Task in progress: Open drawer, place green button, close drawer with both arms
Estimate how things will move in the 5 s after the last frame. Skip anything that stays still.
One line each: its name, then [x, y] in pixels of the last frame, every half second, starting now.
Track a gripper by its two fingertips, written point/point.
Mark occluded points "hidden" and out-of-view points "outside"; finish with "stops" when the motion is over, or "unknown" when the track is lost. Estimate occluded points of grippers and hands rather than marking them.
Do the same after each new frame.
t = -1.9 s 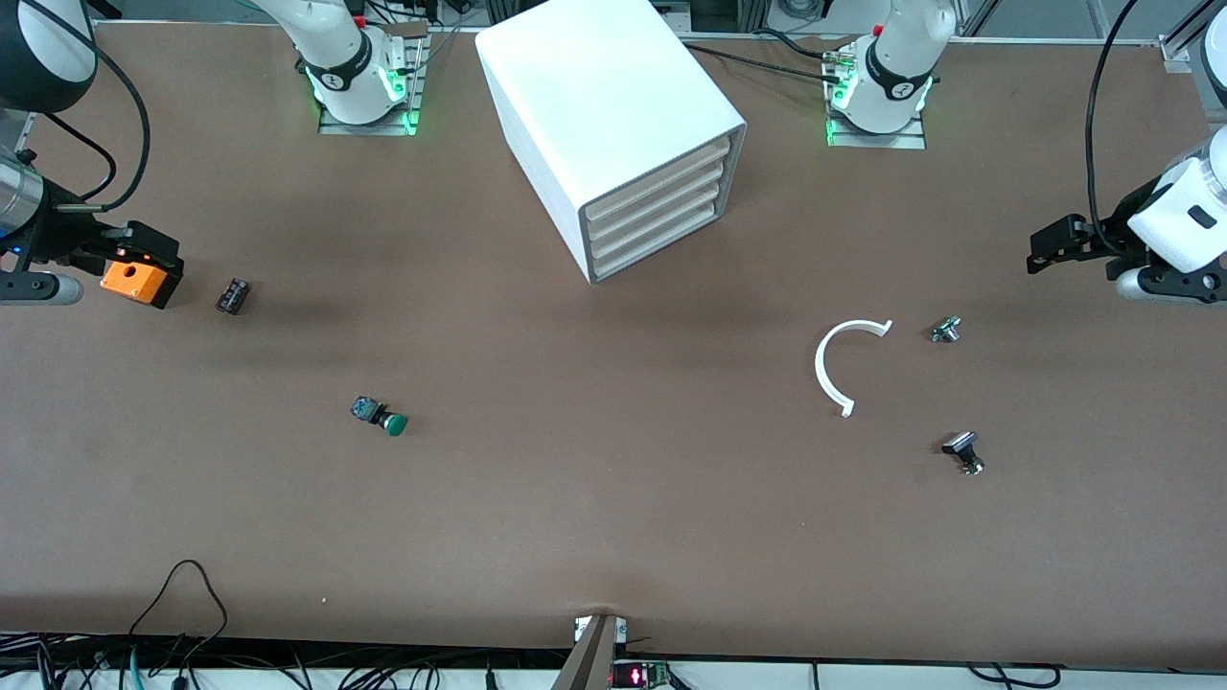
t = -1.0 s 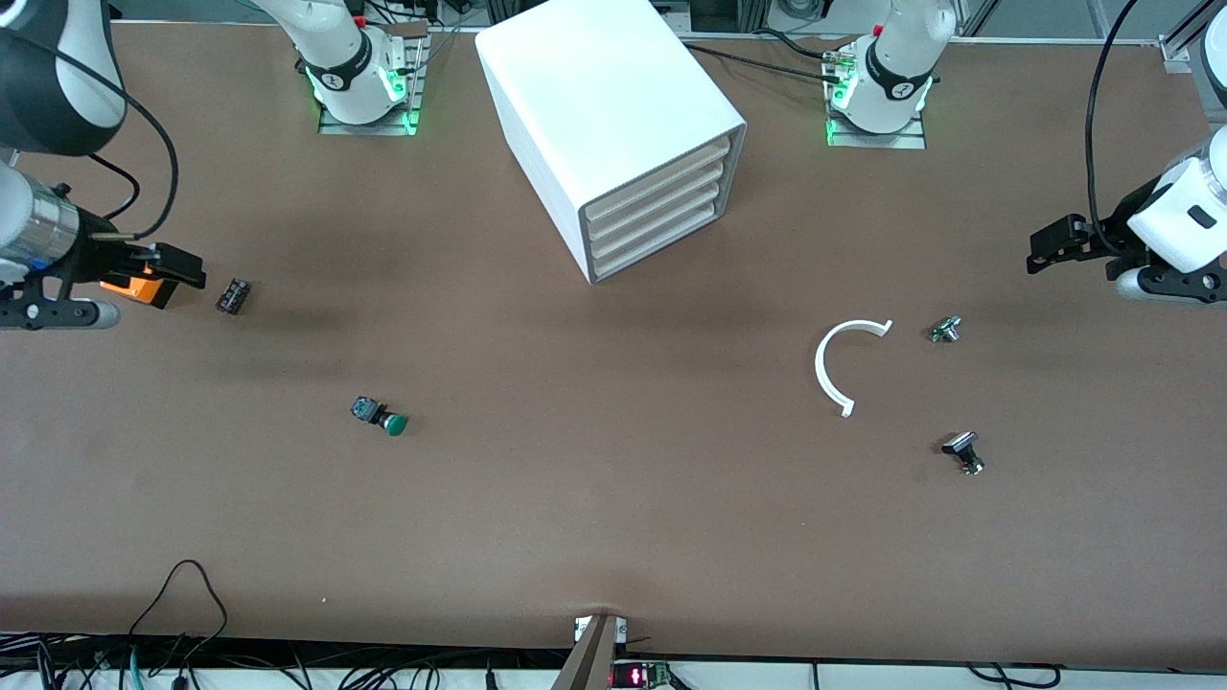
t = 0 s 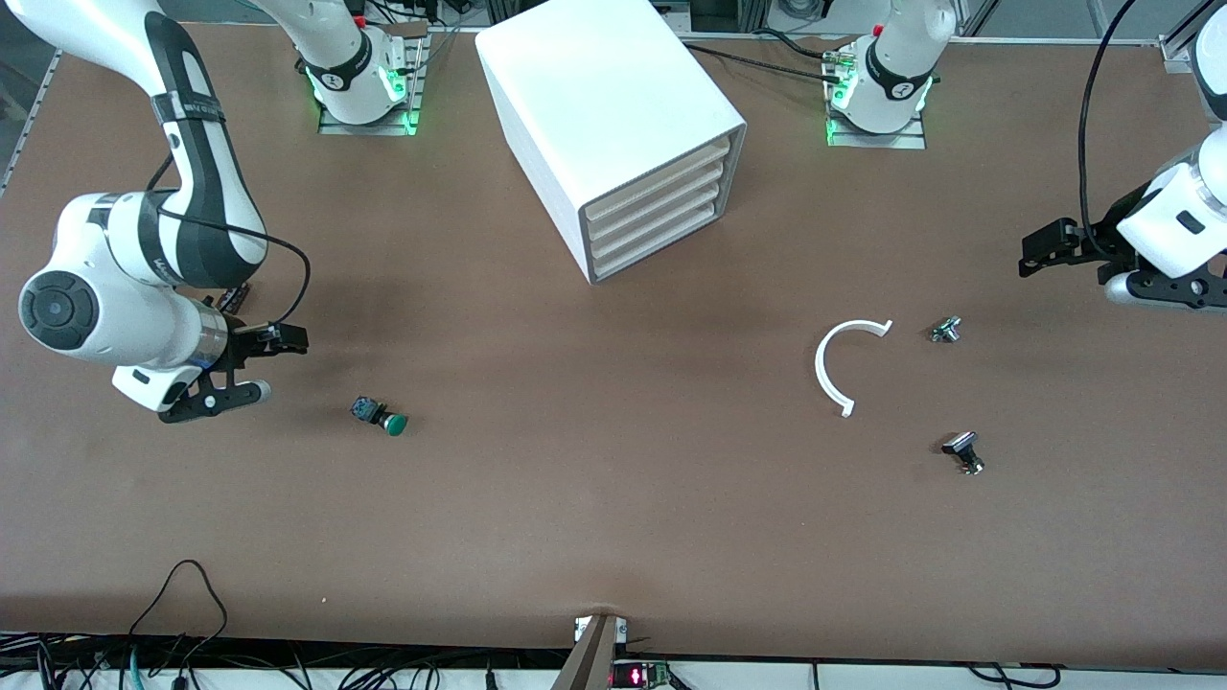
green push button: [380, 416] [380, 416] [380, 416] [380, 416] [380, 416] [380, 416] [379, 420] [375, 430] [373, 440] [393, 448] [461, 423]
white drawer: [629, 186] [629, 186] [629, 186] [629, 186] [629, 186] [629, 186] [630, 188] [643, 205] [676, 249] [690, 273] [690, 274]
robot's left gripper: [1023, 271]/[1096, 278] [962, 300]/[1024, 309] [832, 291]/[873, 298] [720, 269]/[754, 271] [647, 236]/[680, 237] [645, 216]/[674, 217] [646, 209]/[661, 209] [673, 254]/[681, 254] [711, 302]/[716, 302] [730, 347]/[753, 345] [857, 381]/[897, 391]
robot's right gripper: [243, 362]/[300, 348] [292, 392]/[340, 364] [321, 426]/[357, 383] [344, 426]/[375, 384] [346, 427]/[377, 386] [357, 423]/[374, 398] [359, 424]/[371, 405] [350, 433]/[363, 413] [348, 443]/[362, 421] [370, 457]/[384, 434] [432, 441]/[443, 417]

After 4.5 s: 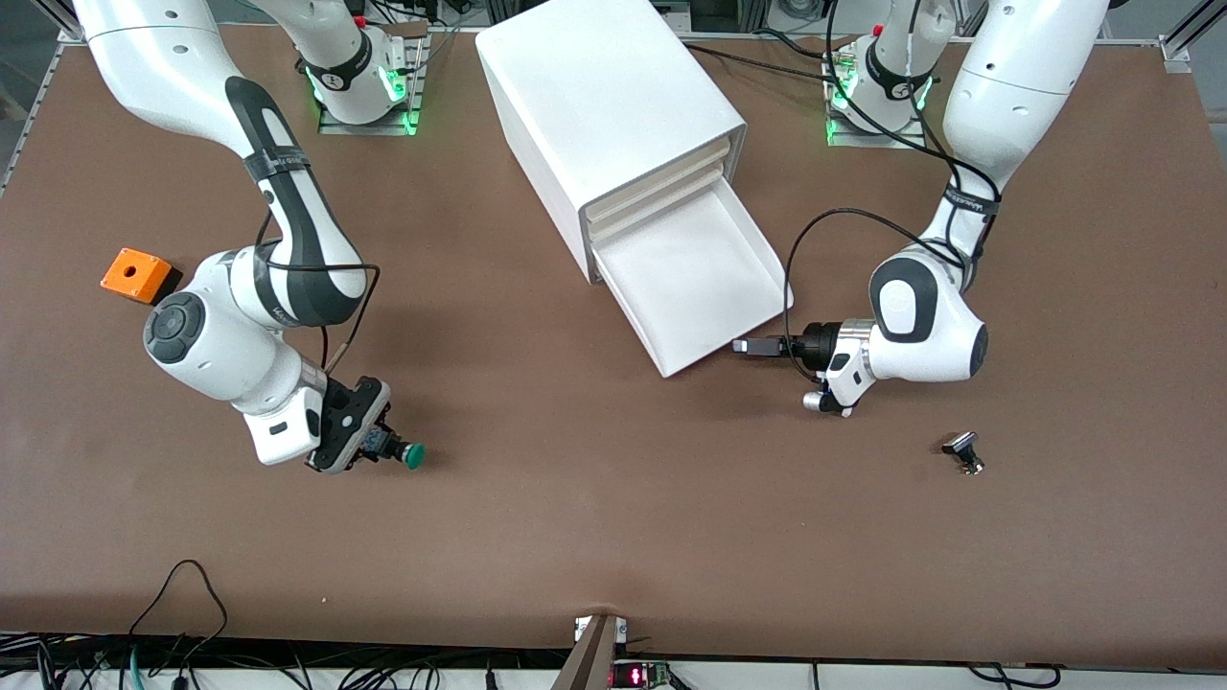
green push button: [395, 448] [468, 421] [547, 370] [608, 314] [654, 282] [660, 283] [666, 285] [671, 289] stops
robot's left gripper: [734, 347]/[760, 347] [872, 378]/[913, 387] [1001, 294]/[1068, 314] [1037, 246]/[1114, 257] [1038, 251]/[1114, 252] [1033, 246]/[1108, 246] [1036, 246]/[1111, 246] [1040, 253]/[1116, 252] [1043, 267]/[1120, 266] [1046, 272]/[1121, 270] [1035, 296]/[1108, 295]
robot's right gripper: [373, 457]/[388, 434] [440, 437]/[452, 413] [525, 390]/[529, 365] [587, 340]/[586, 314] [647, 307]/[641, 284] [656, 298]/[648, 277] [659, 310]/[652, 289] [667, 314]/[663, 278] [672, 325]/[680, 273] [568, 378]/[603, 324] [452, 381]/[513, 359]

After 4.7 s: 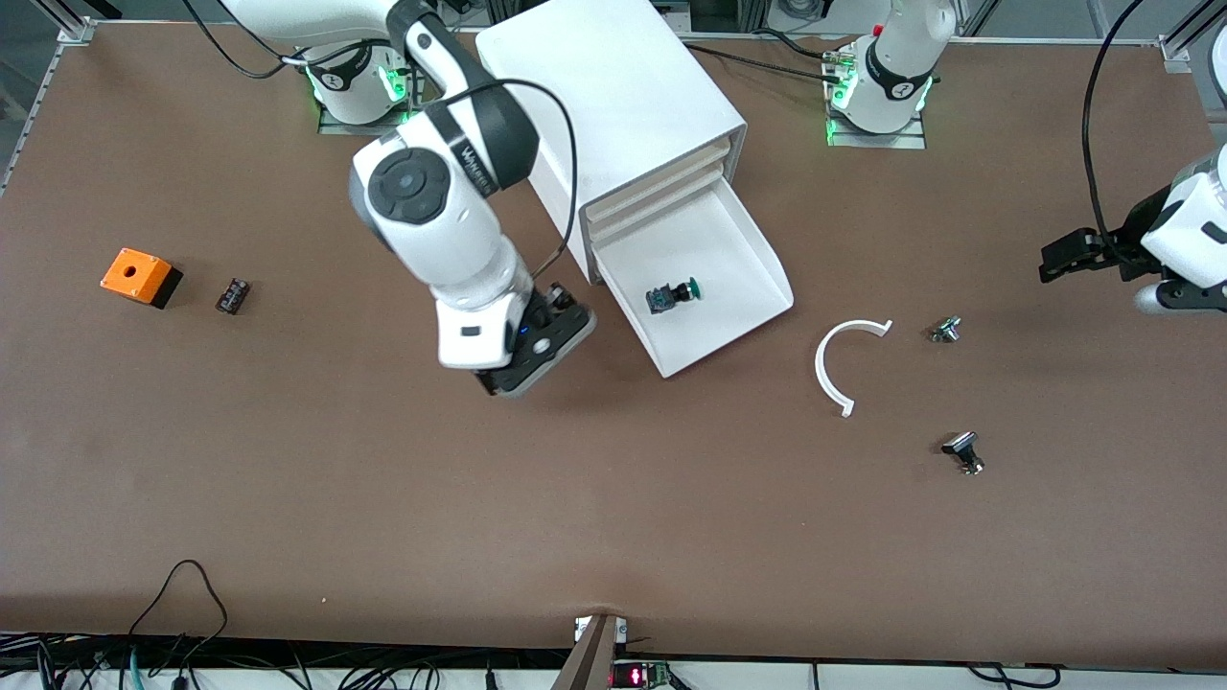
white drawer: [690, 274] [690, 274] [690, 274] [690, 274] [690, 274] [687, 269] [672, 247] [642, 204] [630, 187] stops
robot's left gripper: [1044, 276]/[1119, 274] [1027, 305]/[1099, 306] [998, 323]/[1065, 323] [860, 365]/[917, 349] [768, 386]/[813, 360] [712, 374]/[752, 346] [678, 336]/[719, 312] [645, 279]/[687, 258] [639, 243]/[683, 223] [655, 266]/[698, 243] [807, 325]/[857, 304]
robot's right gripper: [520, 387]/[569, 342] [414, 357]/[477, 358] [240, 353]/[303, 371] [143, 315]/[212, 329] [132, 311]/[202, 321] [94, 312]/[167, 316] [101, 305]/[174, 309] [98, 294]/[172, 297] [88, 279]/[162, 282] [102, 283]/[176, 283] [98, 282]/[172, 285]

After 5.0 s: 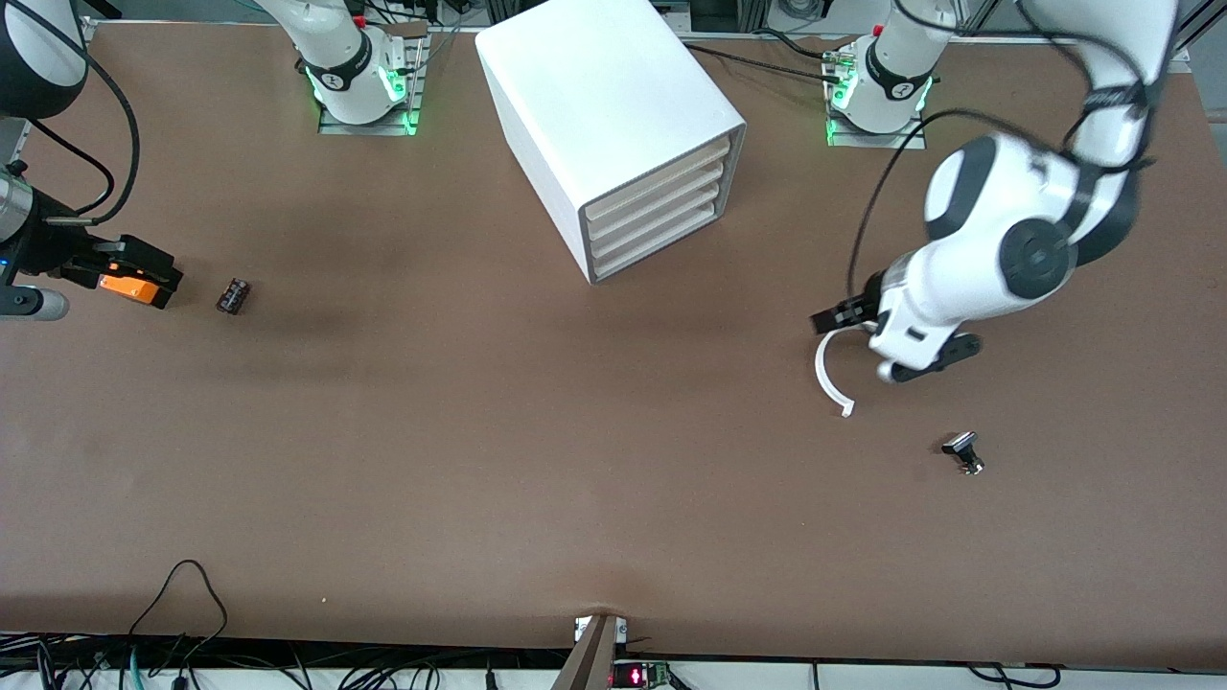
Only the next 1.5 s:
robot's left gripper: [814, 323]/[866, 303] [964, 264]/[1032, 262] [985, 236]/[1060, 235] [1001, 242]/[1075, 238]

